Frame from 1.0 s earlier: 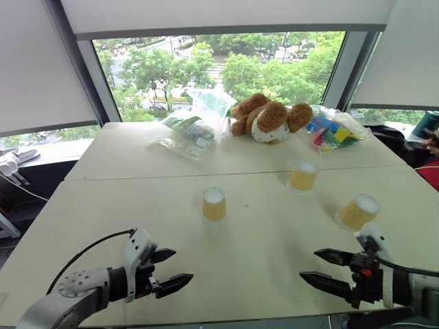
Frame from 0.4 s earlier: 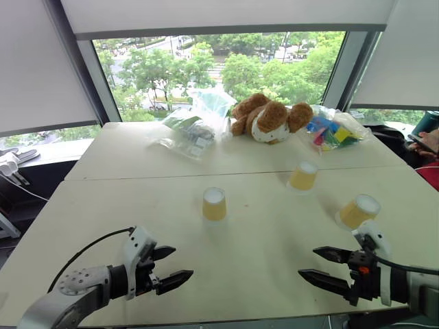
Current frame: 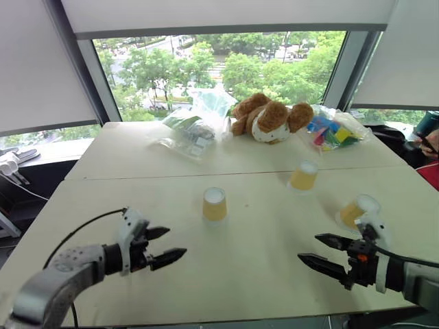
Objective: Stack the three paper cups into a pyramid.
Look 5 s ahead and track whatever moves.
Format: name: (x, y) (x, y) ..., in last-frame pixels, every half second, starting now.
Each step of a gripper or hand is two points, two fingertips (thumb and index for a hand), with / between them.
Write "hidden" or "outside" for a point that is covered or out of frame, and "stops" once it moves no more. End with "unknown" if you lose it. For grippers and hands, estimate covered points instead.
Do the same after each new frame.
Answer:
yellow paper cup: (358, 212) (358, 212) (357, 212) (357, 212) (332, 208) (280, 218) (277, 221) (275, 221) stops
yellow paper cup: (303, 178) (303, 178) (301, 178) (301, 178) (297, 176) (297, 176) (297, 176) (294, 175) (295, 174) (289, 175) (292, 176)
yellow paper cup: (214, 206) (214, 206) (214, 206) (214, 206) (210, 206) (210, 206) (210, 206) (207, 206) stops
left gripper: (187, 249)/(170, 229) (211, 220)/(196, 197) (225, 236)/(209, 210) (221, 232)/(205, 208) (214, 233)/(198, 210) (206, 240)/(191, 216) (203, 238)/(189, 215) (206, 229)/(189, 206) (204, 234)/(186, 212) stops
right gripper: (297, 255)/(314, 236) (354, 196)/(388, 189) (355, 213)/(388, 213) (345, 201)/(373, 202) (320, 197)/(345, 193) (267, 208)/(288, 197) (268, 199)/(286, 182) (284, 161)/(306, 154) (283, 161)/(305, 154) (281, 160)/(302, 153) (280, 168)/(301, 161)
human hand: (419, 135)/(420, 146) (430, 131)/(427, 135) (430, 130)/(429, 135) (431, 129)/(430, 134) (425, 126)/(424, 132) (425, 126)/(424, 132) (425, 126)/(423, 132) (420, 124)/(418, 130) (420, 124)/(418, 130) (413, 122)/(411, 127) (414, 122)/(412, 128)

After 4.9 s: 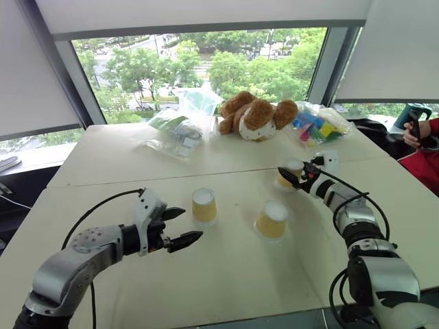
yellow paper cup: (289, 175) (300, 178) (304, 215) (304, 223) (302, 224) (303, 225) stops
yellow paper cup: (204, 207) (208, 206) (209, 206) (209, 206) (209, 206) (210, 206) (212, 206) (214, 199) (256, 177) (300, 186) (307, 197)
left gripper: (204, 232)/(186, 210) (202, 235)/(185, 212) (203, 236)/(187, 214) (205, 236)/(190, 213) (203, 233)/(187, 211) (203, 221)/(189, 200) (217, 210)/(206, 190) (223, 198)/(213, 181) (265, 174)/(256, 154) (313, 185)/(304, 161) (321, 199)/(315, 174)
right gripper: (278, 167)/(298, 161) (291, 172)/(311, 162) (292, 208)/(314, 197) (292, 215)/(314, 204) (291, 219)/(313, 205) (303, 215)/(325, 198) (307, 213)/(327, 191) (307, 218)/(326, 195) (316, 222)/(336, 201) (321, 229)/(343, 209) (323, 229)/(346, 211)
human hand: (413, 122)/(411, 127) (420, 124)/(418, 130) (420, 126)/(418, 134) (408, 127)/(404, 143) (387, 123)/(383, 132) (376, 120)/(373, 127) (374, 121)/(369, 125) (373, 121)/(369, 126) (371, 119)/(371, 127) outside outside

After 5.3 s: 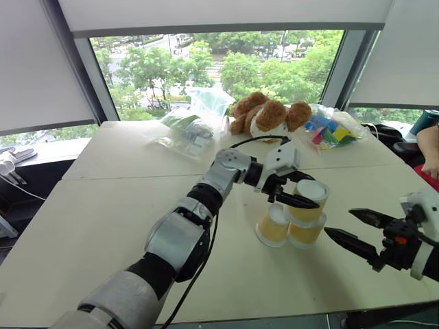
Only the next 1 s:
left gripper: (320, 206)/(316, 180) (317, 211)/(314, 179) (314, 215)/(312, 179)

